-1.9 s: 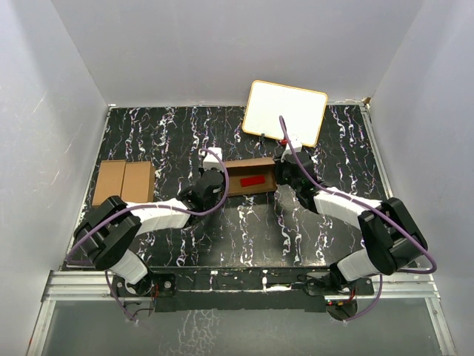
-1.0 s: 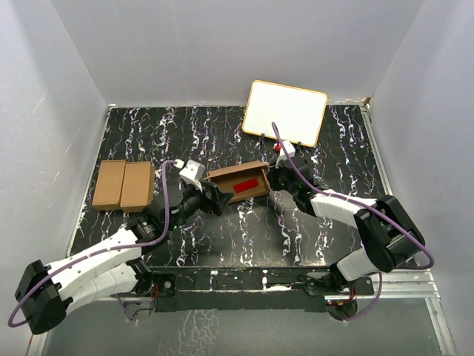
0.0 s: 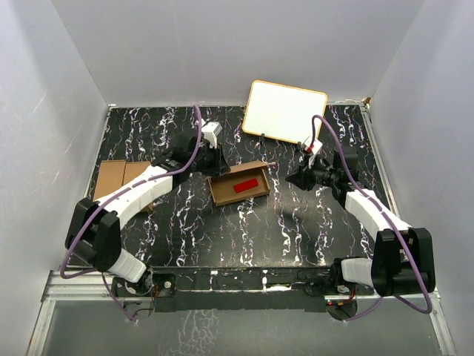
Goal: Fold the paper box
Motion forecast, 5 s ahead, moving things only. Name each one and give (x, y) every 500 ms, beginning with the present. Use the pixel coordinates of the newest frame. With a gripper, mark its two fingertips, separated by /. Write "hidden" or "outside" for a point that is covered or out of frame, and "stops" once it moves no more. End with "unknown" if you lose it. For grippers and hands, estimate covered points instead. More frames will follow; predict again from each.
brown cardboard box: (239, 183) (241, 184) (241, 185) (241, 186) (240, 186) (239, 186) (246, 192) (247, 191) (247, 190) stops
robot's left gripper: (227, 168)/(230, 169) (226, 188)/(229, 188) (227, 196)/(229, 196) (226, 197)/(230, 197) (211, 184)/(227, 185) (203, 203)/(220, 198) (205, 199)/(220, 192) (210, 202)/(222, 191) (214, 203)/(226, 191) (222, 198)/(231, 187) (225, 193)/(228, 187)
robot's right gripper: (286, 178)/(287, 176) (279, 180)/(281, 175) (259, 186)/(260, 184) (261, 189)/(262, 187) (266, 176)/(271, 173) (263, 176)/(268, 176) (266, 177)/(267, 177) (270, 176)/(271, 177) stops

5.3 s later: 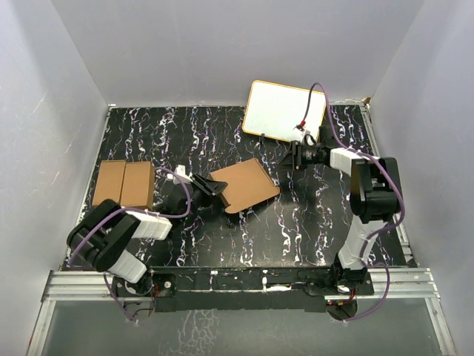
brown cardboard box: (244, 185) (240, 180) (236, 180) (239, 179) (241, 175) (243, 168) (248, 165) (248, 168) (249, 171) stops
robot's left gripper: (222, 187)/(226, 182) (217, 181)/(220, 175) (218, 182)/(220, 174) (223, 181)/(225, 173) (223, 181)/(226, 172) (219, 184)/(224, 162) (203, 189)/(216, 183) (221, 188)/(230, 196) (223, 180)/(232, 187) (231, 177)/(234, 178) (231, 178)/(234, 178)
robot's right gripper: (275, 169)/(278, 169) (275, 181)/(280, 163) (258, 204)/(259, 177) (251, 198)/(253, 179) (250, 190)/(251, 180) (251, 187)/(253, 178) (263, 171)/(267, 164) (261, 173)/(262, 169) (261, 173)/(260, 171) (257, 173)/(257, 171) (254, 172)/(257, 168)

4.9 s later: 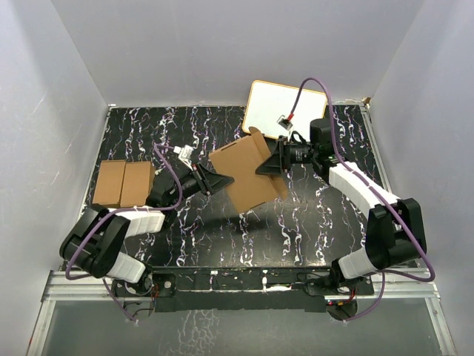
brown cardboard box: (248, 172) (246, 174) (250, 176) (250, 177) (250, 177) (249, 180) (248, 184) (245, 190) (242, 194) stops
robot's left gripper: (231, 177)/(234, 177) (231, 179)/(234, 179) (234, 180)/(237, 180) (234, 181)/(237, 181) (235, 182)/(237, 181) (236, 182)/(238, 181) (236, 186)/(238, 185) (230, 190)/(232, 189) stops
robot's right gripper: (255, 170)/(257, 167) (251, 173)/(258, 167) (255, 174)/(263, 169) (258, 175)/(267, 170) (265, 172)/(269, 170) (262, 177)/(266, 173) (261, 182)/(265, 179) (267, 188)/(271, 183) (280, 216)/(280, 198) (277, 231)/(272, 215) (270, 228)/(266, 218)

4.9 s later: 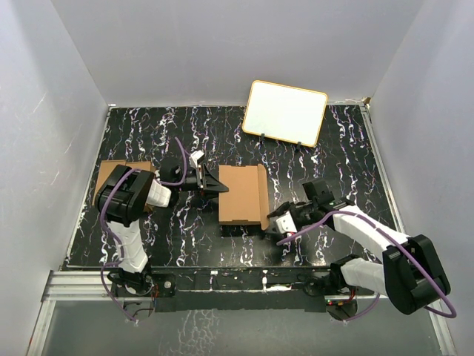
robot's right gripper: (272, 229)/(267, 218) (268, 226)/(264, 215) (266, 224)/(263, 217) (265, 219)/(264, 212) (267, 219)/(265, 213) (266, 216)/(266, 215) (266, 214)/(265, 213) (265, 214)/(265, 212) (264, 214)/(264, 213) (260, 217)/(260, 216) (258, 218)/(258, 217)

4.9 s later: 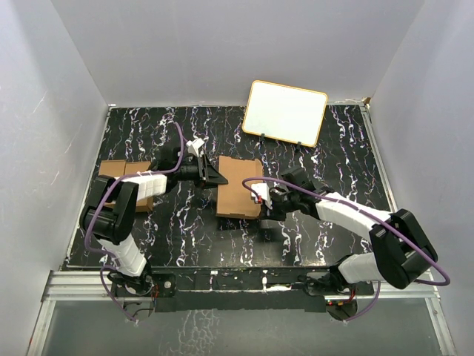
brown cardboard box: (239, 188) (239, 190) (238, 192) (239, 191) (239, 191) (236, 191) (234, 186) (232, 182) stops
robot's left gripper: (225, 184)/(228, 182) (226, 186)/(229, 183) (228, 186)/(231, 184) (230, 184)/(234, 183) (228, 185)/(232, 184) (229, 184)/(234, 182) (221, 177)/(224, 174) (220, 173)/(222, 170) (221, 172)/(222, 168) (219, 174)/(220, 170) (218, 175)/(220, 172)
robot's right gripper: (259, 218)/(259, 217) (256, 221)/(256, 220) (253, 225)/(254, 224) (252, 226)/(253, 225) (252, 226)/(252, 225) (252, 226)/(252, 225) (252, 216)/(252, 215) (252, 213)/(252, 212) stops

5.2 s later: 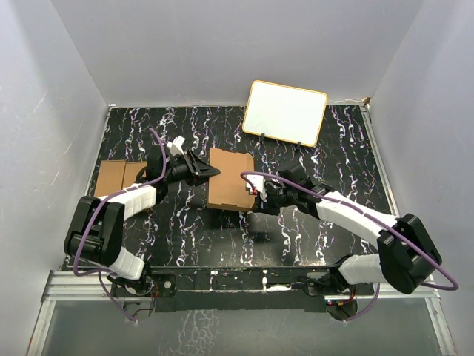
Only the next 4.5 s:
brown cardboard box: (230, 179) (234, 182) (239, 187) (241, 189) (240, 193) (242, 195) (247, 196) (247, 199) (244, 202) (240, 205)
robot's left gripper: (218, 175)/(220, 171) (222, 176)/(225, 173) (229, 182)/(234, 180) (230, 183)/(235, 182) (231, 185)/(236, 184) (238, 184)/(243, 184) (243, 185)/(249, 186) (244, 185)/(251, 187) (236, 190)/(241, 191) (235, 192)/(239, 193)
robot's right gripper: (252, 210)/(252, 209) (253, 213)/(253, 212) (256, 220)/(256, 219) (255, 222)/(255, 219) (260, 212)/(260, 206) (282, 184)/(287, 176) (281, 185)/(286, 179) (283, 184)/(288, 178) (279, 190)/(284, 183) (275, 187)/(280, 186)

